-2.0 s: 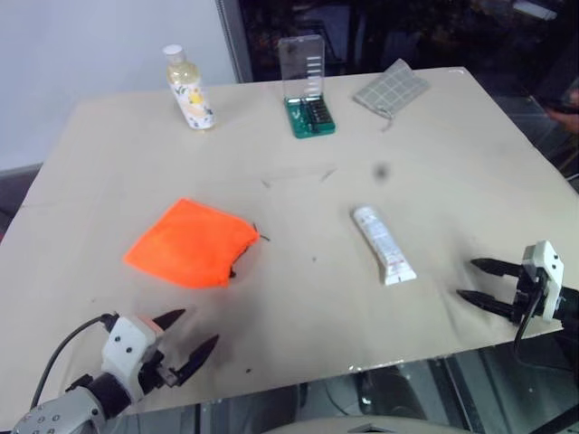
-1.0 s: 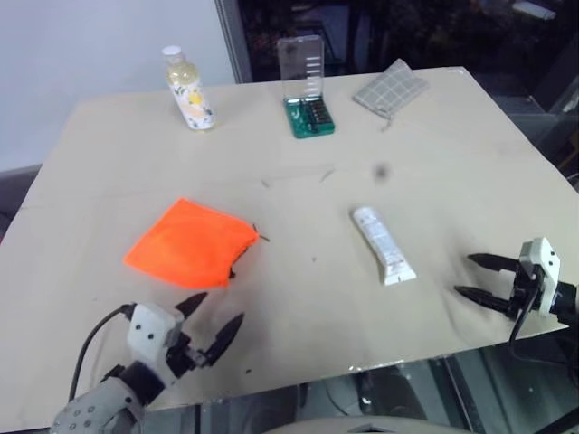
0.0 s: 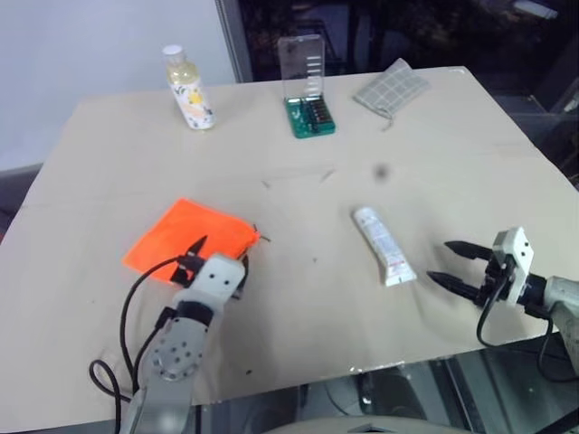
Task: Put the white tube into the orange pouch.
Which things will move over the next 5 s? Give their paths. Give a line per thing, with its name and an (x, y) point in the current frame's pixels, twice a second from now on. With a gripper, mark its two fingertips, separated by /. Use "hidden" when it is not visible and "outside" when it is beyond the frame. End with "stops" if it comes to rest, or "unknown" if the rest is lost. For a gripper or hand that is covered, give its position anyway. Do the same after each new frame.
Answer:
white tube: (384, 245) (384, 245) (384, 245) (384, 245) (384, 245) (380, 241) (344, 240) (291, 255) (270, 259) (250, 242) (250, 239)
orange drawstring pouch: (192, 245) (191, 243) (192, 243) (187, 242) (187, 241) (187, 241) (188, 241) (193, 241) (206, 245) (219, 245) (219, 244)
left gripper: (206, 235)/(247, 254) (192, 240)/(235, 256) (191, 247)/(235, 261) (184, 237)/(215, 250) (192, 243)/(206, 249) (202, 242)/(209, 246) (211, 242)/(219, 244) (219, 245)/(227, 247) (242, 247)/(250, 248) (263, 250)/(271, 253) (258, 245)/(265, 247)
right gripper: (443, 243)/(426, 272) (441, 239)/(420, 264) (438, 240)/(415, 264) (428, 234)/(404, 255) (401, 241)/(376, 260) (388, 244)/(370, 259) (358, 245)/(350, 257) (311, 255)/(304, 271) (290, 259)/(285, 273) (269, 245)/(265, 256) (278, 234)/(271, 252)

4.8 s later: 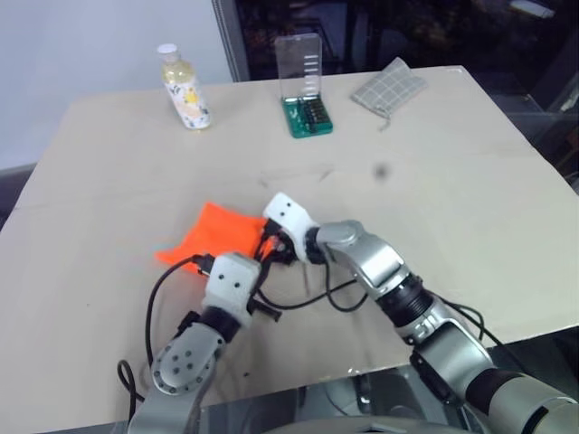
white tube: (248, 237) (254, 243) (256, 246) (255, 246) (242, 241) (237, 239) (234, 237) (235, 236) hidden hidden hidden
orange drawstring pouch: (219, 243) (220, 246) (222, 246) (221, 246) (218, 246) (217, 244) (216, 243) (217, 243) (224, 235) (235, 223) (234, 220)
left gripper: (263, 250)/(271, 253) (249, 237)/(255, 239) (240, 230)/(244, 233) (240, 231)/(244, 233) (242, 233)/(246, 235) (240, 226)/(244, 230) (238, 222)/(243, 226) (239, 222)/(243, 225) (246, 207)/(262, 219) (256, 182)/(291, 210) (259, 173)/(286, 195)
right gripper: (264, 241)/(261, 252) (299, 224)/(287, 251) (305, 226)/(288, 260) (291, 242)/(280, 266) (269, 247)/(264, 269) (260, 251)/(251, 282) (254, 252)/(246, 277) (260, 243)/(258, 247) (273, 215)/(271, 219) (281, 183)/(279, 187) (287, 167)/(284, 173)

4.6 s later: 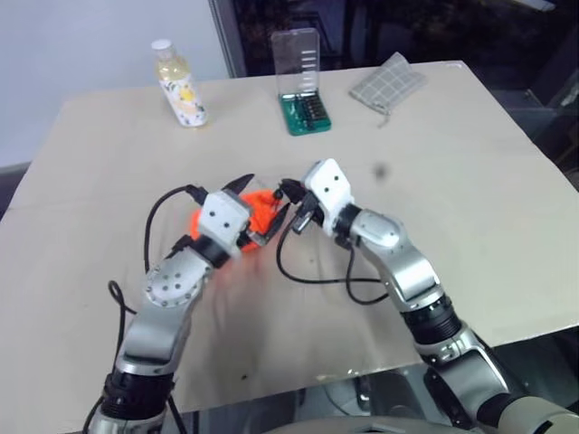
orange drawstring pouch: (235, 222) (234, 220) (233, 218) (233, 215) (304, 194) (331, 189) (329, 191) stops
left gripper: (254, 174)/(290, 203) (260, 173)/(285, 193) (267, 173)/(280, 183) (269, 171)/(273, 175) (260, 163)/(283, 180) (289, 127)/(323, 160) (309, 114)/(341, 152) (314, 120)/(346, 158) (316, 127)/(338, 153) (317, 132)/(327, 146) (319, 145)/(323, 149)
right gripper: (282, 179)/(280, 184) (288, 164)/(285, 170) (293, 150)/(290, 155) (309, 110)/(306, 116) (346, 68)/(341, 74) (332, 77)/(327, 83) (313, 97)/(310, 103) (316, 113)/(313, 120) (319, 119)/(316, 126) (323, 122)/(319, 130) (326, 125)/(322, 132)

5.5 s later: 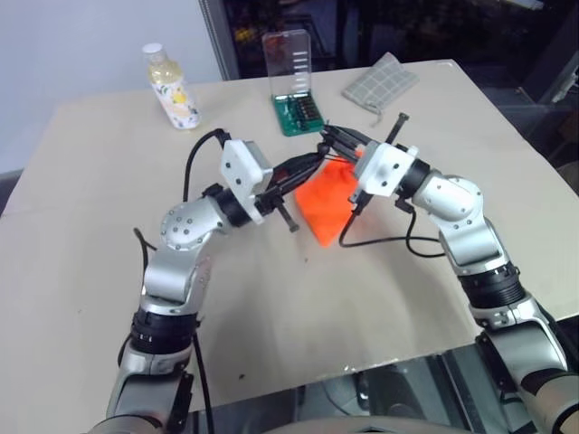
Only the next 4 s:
orange drawstring pouch: (329, 195) (330, 196) (330, 197) (330, 197) (330, 197) (329, 196) (326, 199) (404, 156) (450, 131)
left gripper: (322, 151)/(326, 156) (312, 146)/(331, 170) (316, 145)/(336, 173) (320, 143)/(340, 172) (324, 151)/(335, 168) (325, 155)/(330, 166) (327, 151)/(332, 161) (319, 174)/(323, 179) (318, 170)/(322, 174)
right gripper: (326, 126)/(322, 133) (326, 126)/(323, 134) (324, 130)/(320, 137) (321, 133)/(318, 140) (318, 134)/(315, 140) (323, 120)/(320, 127) (365, 56)/(361, 62) (496, 0)/(489, 4) (499, 0)/(492, 4)

